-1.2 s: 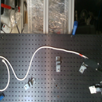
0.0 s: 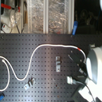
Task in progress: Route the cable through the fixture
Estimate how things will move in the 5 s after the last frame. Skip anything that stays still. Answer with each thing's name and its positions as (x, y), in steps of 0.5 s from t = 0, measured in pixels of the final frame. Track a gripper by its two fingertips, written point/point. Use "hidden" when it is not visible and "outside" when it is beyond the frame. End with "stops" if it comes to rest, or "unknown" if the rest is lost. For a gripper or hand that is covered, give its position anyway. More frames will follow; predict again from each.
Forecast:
robot's right gripper: (83, 72)/(84, 71) (81, 65)/(82, 65) (84, 64)/(85, 64) (87, 63)/(88, 62) (86, 63)/(87, 63) (84, 63)/(85, 63) (83, 61)/(84, 61) (82, 61)/(83, 61) (82, 61)/(82, 62) (80, 59)/(80, 59) (77, 57)/(78, 58)

